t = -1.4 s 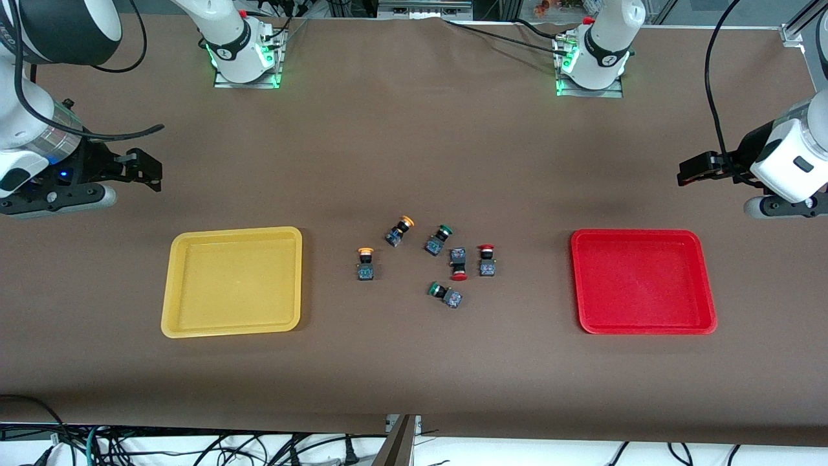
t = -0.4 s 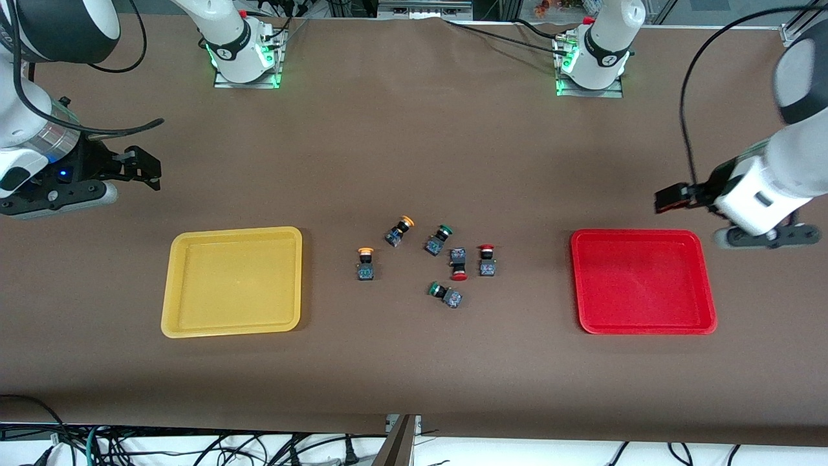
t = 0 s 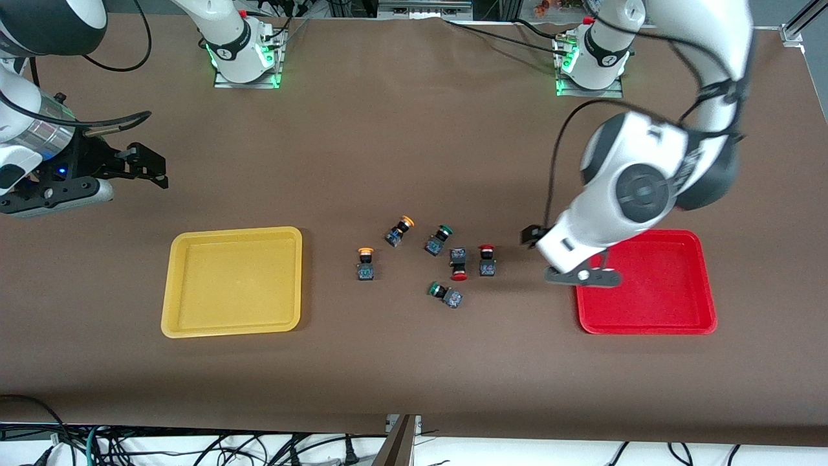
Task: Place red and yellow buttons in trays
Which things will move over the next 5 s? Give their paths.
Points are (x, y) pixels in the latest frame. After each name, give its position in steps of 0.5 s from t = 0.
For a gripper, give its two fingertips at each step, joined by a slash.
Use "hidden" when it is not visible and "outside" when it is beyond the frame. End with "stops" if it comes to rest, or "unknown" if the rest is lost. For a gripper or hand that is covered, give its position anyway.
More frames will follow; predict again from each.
red push button: (458, 264) hidden hidden hidden hidden hidden hidden hidden (611, 276) (654, 272) (672, 266)
robot's left gripper: (534, 243)/(577, 246) (472, 266)/(509, 266) (452, 273)/(487, 273) (439, 268)/(472, 267) (442, 268)/(470, 268) (447, 270)/(471, 270) (451, 269)/(470, 269) (456, 269)/(468, 269) (550, 283)/(565, 284) (649, 281)/(662, 283) (666, 275)/(678, 277)
robot's right gripper: (114, 196)/(165, 185) (113, 196)/(164, 185) (113, 196)/(164, 185) (113, 196)/(163, 185) (108, 202)/(160, 191) (105, 205)/(158, 194) (102, 205)/(156, 194) (102, 205)/(156, 194) (101, 207)/(155, 196) (100, 211)/(154, 199) (99, 217)/(154, 206)

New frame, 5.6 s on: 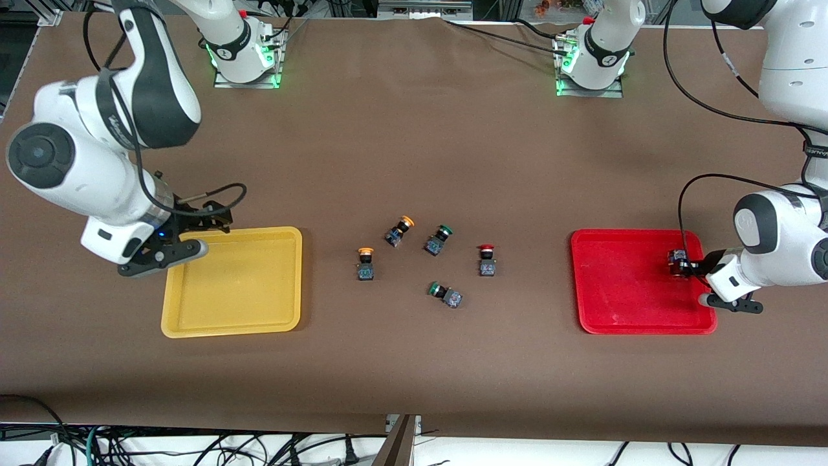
red push button: (486, 260) (486, 260) (486, 260) (486, 260) (486, 260) (489, 263) (522, 272) (592, 275) (612, 270) stops
yellow push button: (365, 264) (365, 264) (365, 264) hidden (365, 264) (365, 264) (343, 271) (286, 289) (253, 292) hidden (251, 290)
robot's left gripper: (672, 271)/(683, 273) (665, 272)/(685, 276) (613, 287)/(647, 293) (517, 275)/(551, 279) (476, 266)/(509, 269) (476, 266)/(496, 268) (519, 285)/(534, 285) (604, 289)/(620, 291) (603, 274)/(617, 277) (602, 279)/(631, 286) (636, 263)/(677, 272)
robot's right gripper: (182, 244)/(226, 230) (250, 272)/(288, 255) (326, 265)/(361, 258) (341, 263)/(375, 259) (341, 262)/(375, 262) (348, 264)/(377, 265) (355, 270)/(370, 271) (291, 288)/(308, 286) (235, 293)/(264, 286) (279, 276)/(309, 273) (370, 232)/(399, 237)

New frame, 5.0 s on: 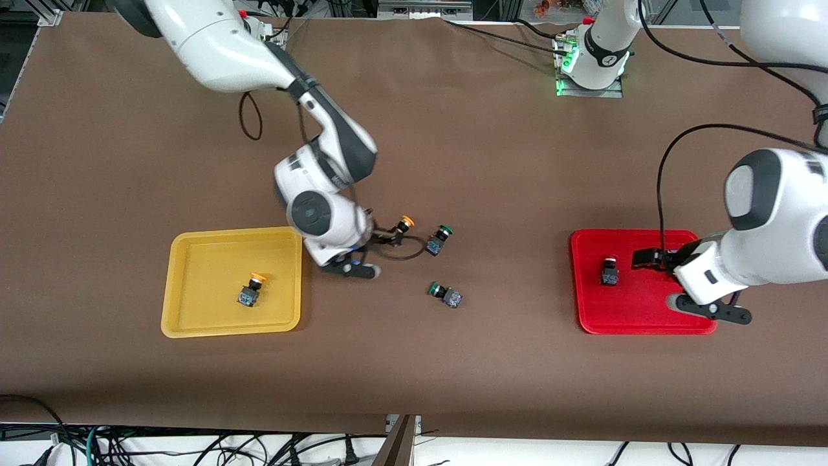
yellow push button: (399, 232) (399, 232) (399, 232) (398, 232) (385, 238) (299, 257) (278, 267) (280, 274) stops
robot's left gripper: (634, 264)/(675, 274) (645, 239)/(688, 242) (686, 182)/(737, 185) (668, 159)/(717, 157) (663, 164)/(712, 162) stops
robot's right gripper: (363, 235)/(393, 240) (382, 220)/(411, 227) (383, 225)/(410, 231) (387, 230)/(406, 234) (380, 239)/(391, 242) (294, 262)/(307, 261) (271, 271)/(285, 270) (267, 276)/(285, 274) (264, 278)/(286, 275) (237, 260)/(266, 257) (162, 204)/(212, 196)

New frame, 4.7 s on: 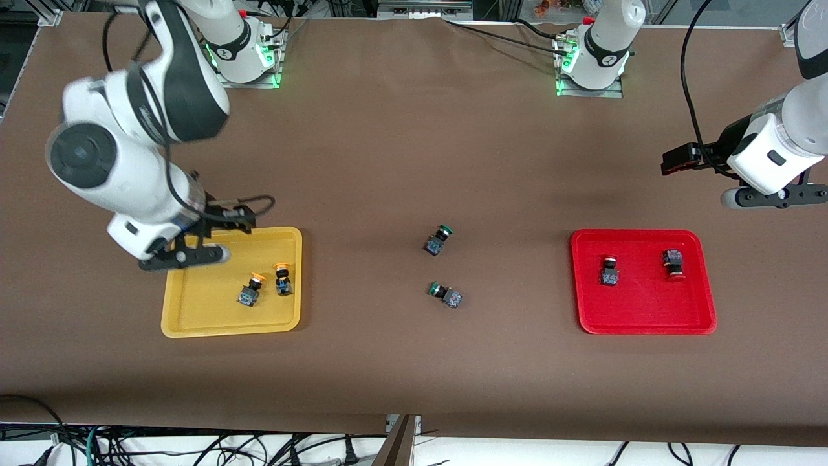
robot's right gripper: (209, 233)/(246, 228) (130, 185)/(181, 177) (115, 164)/(165, 154) (100, 163)/(153, 154) (94, 164)/(146, 156) (120, 154)/(172, 149) (109, 158)/(162, 153) (102, 166)/(155, 160) stops

